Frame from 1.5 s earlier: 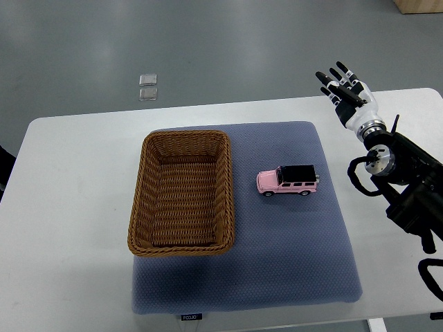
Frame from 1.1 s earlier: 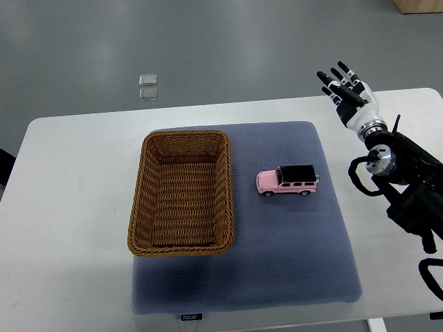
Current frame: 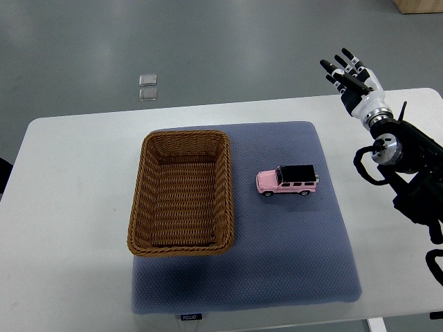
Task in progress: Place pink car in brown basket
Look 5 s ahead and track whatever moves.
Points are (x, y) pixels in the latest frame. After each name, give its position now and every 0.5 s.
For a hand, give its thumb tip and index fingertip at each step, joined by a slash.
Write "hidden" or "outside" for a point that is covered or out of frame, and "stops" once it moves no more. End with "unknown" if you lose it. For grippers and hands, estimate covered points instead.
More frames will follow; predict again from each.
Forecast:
pink toy car: (288, 181) (288, 181) (288, 181) (288, 181) (288, 181) (288, 181) (287, 181) (298, 165) (257, 129) (200, 152) (193, 175)
five-fingered robot hand: (334, 75)/(322, 62) (327, 109)/(308, 90) (320, 143)/(294, 118) (313, 177)/(280, 147) (295, 187)/(267, 155) (298, 190)/(269, 158) (298, 190)/(275, 167) (305, 174)/(286, 150) (265, 139)/(245, 113) (210, 160)/(186, 135) (203, 181)/(178, 156)

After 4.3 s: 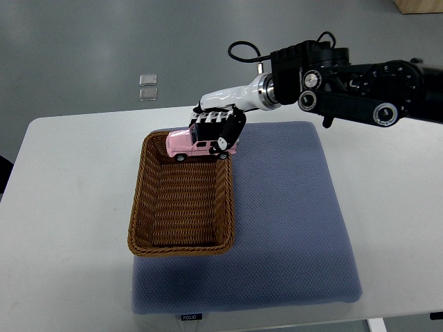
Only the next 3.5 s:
pink toy car: (203, 142) (196, 164) (189, 187) (185, 202) stops
five-fingered robot hand: (213, 151)/(190, 124) (207, 171)/(182, 146) (200, 192)/(173, 168) (193, 199)/(164, 173) (204, 160)/(180, 124) (254, 105)/(244, 68) (296, 93)/(285, 71) (325, 86)/(312, 73)

